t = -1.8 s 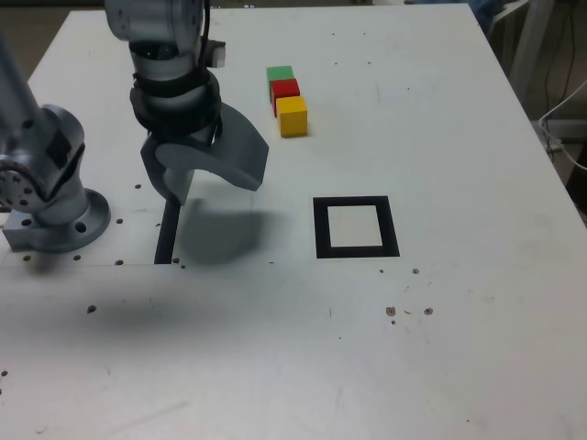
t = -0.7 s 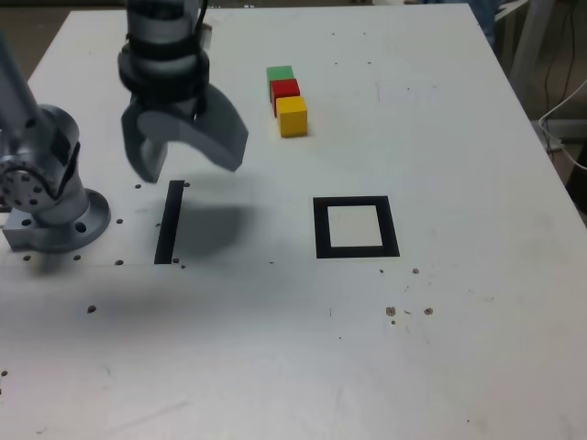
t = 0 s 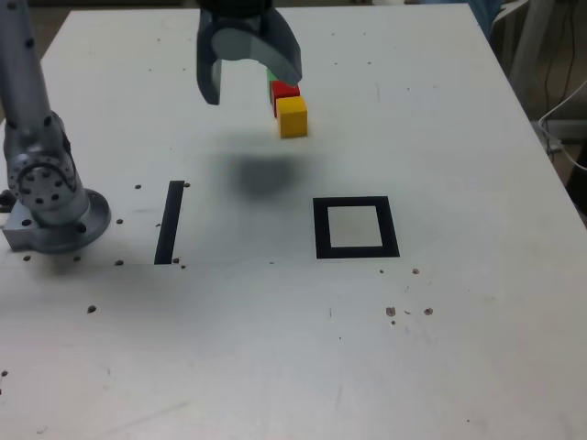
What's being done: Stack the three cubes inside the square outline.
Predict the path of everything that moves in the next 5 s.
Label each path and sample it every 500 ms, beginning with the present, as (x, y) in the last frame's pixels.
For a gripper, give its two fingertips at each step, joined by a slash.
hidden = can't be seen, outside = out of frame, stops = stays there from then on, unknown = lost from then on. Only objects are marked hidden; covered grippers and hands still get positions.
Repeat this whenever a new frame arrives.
green cube: (281, 84) (281, 84) (281, 84) (281, 84) (281, 84) (281, 84) (281, 84) (281, 84) (282, 80) (282, 75) (282, 73)
gripper: (293, 100)/(220, 91) (325, 82)/(260, 76) (306, 89)/(244, 83) (314, 98)/(255, 95) (317, 109)/(262, 106) (310, 109)/(266, 106) (308, 113)/(270, 111) (303, 108)/(272, 106) (297, 105)/(276, 104) (296, 100)/(275, 99) (295, 93)/(274, 93)

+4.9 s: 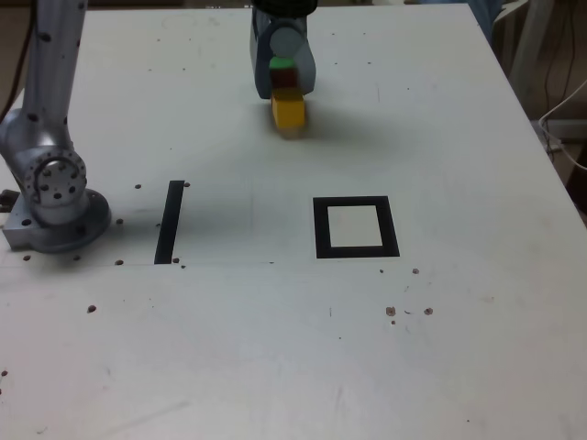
yellow cube: (288, 107) (293, 119) (303, 139) (313, 177) (334, 220) (346, 229) (353, 231) (360, 232) (361, 235) stops
red cube: (284, 87) (289, 95) (300, 112) (311, 147) (331, 188) (343, 198) (351, 201) (358, 204) (360, 208) (361, 212) (361, 213)
green cube: (282, 71) (286, 77) (296, 92) (306, 123) (326, 162) (338, 173) (346, 176) (352, 179) (353, 182) stops
gripper: (296, 94)/(274, 93) (302, 92)/(278, 91) (311, 127)/(284, 126) (333, 148)/(304, 148) (349, 196)/(320, 194) (374, 221)/(346, 218) (371, 216)/(342, 213) (377, 212)/(346, 209) (424, 220)/(345, 211) (413, 219)/(333, 210) (401, 197)/(315, 190)

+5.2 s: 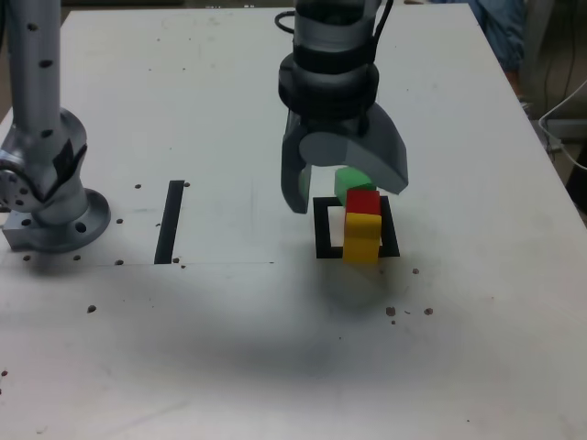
yellow cube: (362, 238) (362, 238) (362, 238) (362, 238) (354, 238) (337, 210) (341, 198) (351, 192) (360, 185) (362, 187) (364, 189)
gripper: (396, 206)/(309, 197) (399, 251)/(316, 239) (405, 272)/(332, 260) (386, 268)/(335, 260) (365, 265)/(337, 260) (351, 242)/(324, 238) (369, 207)/(341, 205) (378, 204)/(351, 202) (378, 213)/(348, 210) (397, 219)/(355, 215) (409, 226)/(345, 218)

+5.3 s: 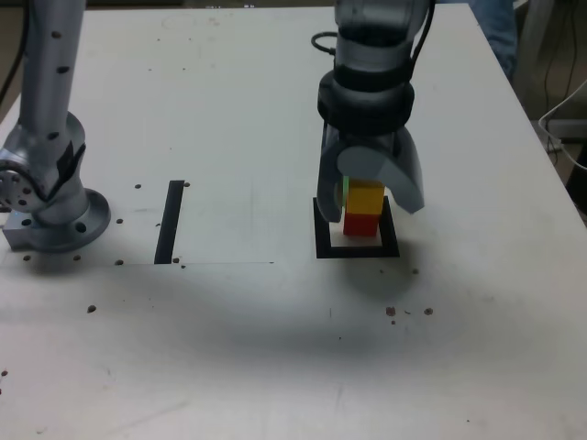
green cube: (354, 186) (354, 186) (354, 186) (354, 186) (354, 186) (354, 186) (353, 171) (352, 147) (343, 104) (350, 127) (357, 150)
gripper: (427, 215)/(341, 207) (404, 151)/(320, 149) (370, 153)/(294, 151) (377, 178)/(308, 178) (382, 182)/(331, 186) (361, 187)/(333, 189) (354, 186)/(335, 187) (358, 145)/(339, 147) (352, 104)/(330, 104) (369, 135)/(346, 133) (369, 154)/(346, 151)

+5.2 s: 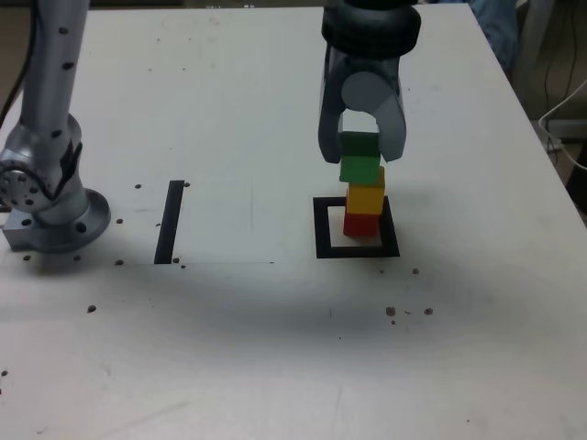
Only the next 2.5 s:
gripper: (370, 157)/(347, 154) (387, 160)/(350, 157) (432, 159)/(347, 151) (409, 117)/(319, 113) (312, 130)/(224, 120) (225, 172)/(141, 158)

